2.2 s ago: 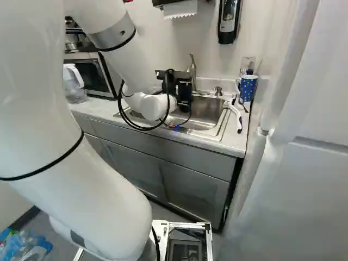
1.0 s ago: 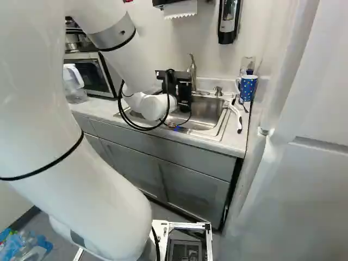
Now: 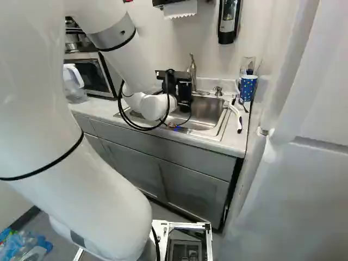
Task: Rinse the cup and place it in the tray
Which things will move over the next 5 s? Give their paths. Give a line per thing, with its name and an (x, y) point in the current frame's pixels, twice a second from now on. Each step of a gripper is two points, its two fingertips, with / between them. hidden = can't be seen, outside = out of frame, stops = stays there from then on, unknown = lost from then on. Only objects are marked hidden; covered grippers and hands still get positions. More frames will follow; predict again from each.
dark blue plastic cup: (184, 97) (184, 97) (184, 97) (184, 97) (184, 97) (184, 97) (183, 97) (176, 96) (168, 94) (162, 90) (158, 85)
black robot gripper: (177, 95)/(191, 97) (177, 95)/(191, 97) (177, 95)/(191, 97) (177, 95)/(191, 97) (177, 95)/(191, 97) (177, 95)/(191, 97) (176, 95)/(191, 97) (169, 94)/(184, 96) (161, 92)/(175, 93) (156, 88)/(170, 89) (152, 83)/(166, 85)

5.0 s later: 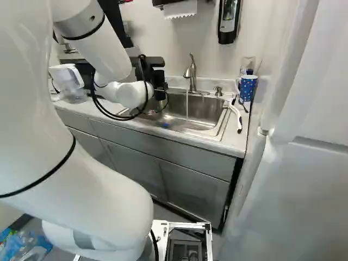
dark blue plastic cup: (158, 85) (157, 83) (155, 80) (154, 79) (154, 78) (154, 78) (155, 79) stops
black robot gripper: (152, 83)/(166, 85) (150, 80)/(164, 83) (148, 77)/(162, 81) (148, 75)/(161, 81) (149, 74)/(159, 82) (151, 72)/(158, 84) (152, 72)/(157, 85) (154, 72)/(156, 86) (157, 73)/(153, 86) stops

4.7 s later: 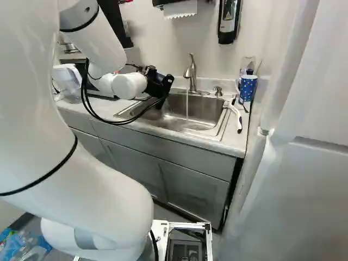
dark blue plastic cup: (156, 82) (156, 81) (156, 81) (156, 80) (155, 79) (155, 79) (154, 78) (154, 78) (153, 78) (152, 78) (150, 77)
black robot gripper: (159, 74)/(151, 86) (158, 74)/(152, 86) (157, 73)/(153, 86) (155, 72)/(155, 86) (153, 72)/(157, 85) (151, 73)/(158, 84) (149, 74)/(160, 82) (148, 75)/(160, 81) (147, 76)/(160, 79) (146, 77)/(160, 77) (144, 76)/(158, 76)

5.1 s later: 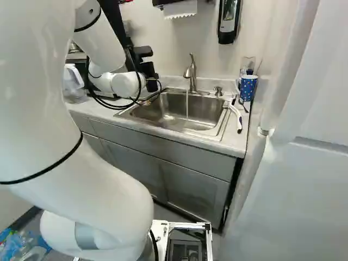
dark blue plastic cup: (149, 77) (143, 77) (142, 79) (141, 80) (141, 82) stops
black robot gripper: (143, 76)/(157, 76) (138, 76)/(152, 75) (137, 77)/(150, 77) (136, 79)/(149, 79) (135, 80)/(149, 80) (134, 80)/(151, 80) (133, 81)/(154, 81) (131, 78)/(154, 78) (130, 74)/(153, 74) (130, 71)/(153, 71) (132, 66)/(156, 66)

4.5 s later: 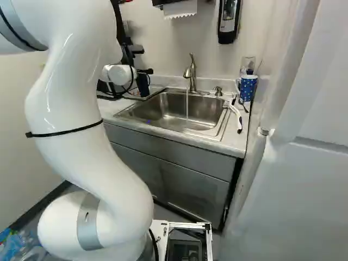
black robot gripper: (130, 71)/(153, 71) (132, 66)/(156, 66) (135, 61)/(158, 61) (142, 59)/(166, 60) (150, 57)/(174, 58) (155, 52)/(179, 52) (159, 46)/(183, 46) (163, 42)/(187, 42) (168, 45)/(191, 45) (171, 47)/(193, 48) (172, 48)/(193, 50)

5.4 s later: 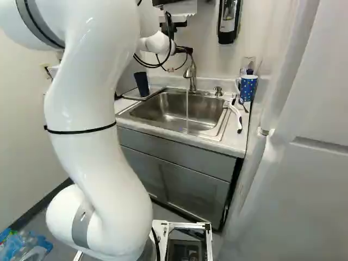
black robot gripper: (173, 49)/(192, 51) (172, 50)/(192, 52) (171, 51)/(192, 53) (170, 51)/(192, 53) (171, 53)/(196, 55) (171, 58)/(199, 61) (168, 75)/(196, 76) (165, 87)/(194, 90) (164, 92)/(192, 94) (166, 82)/(195, 85) (168, 69)/(196, 72)

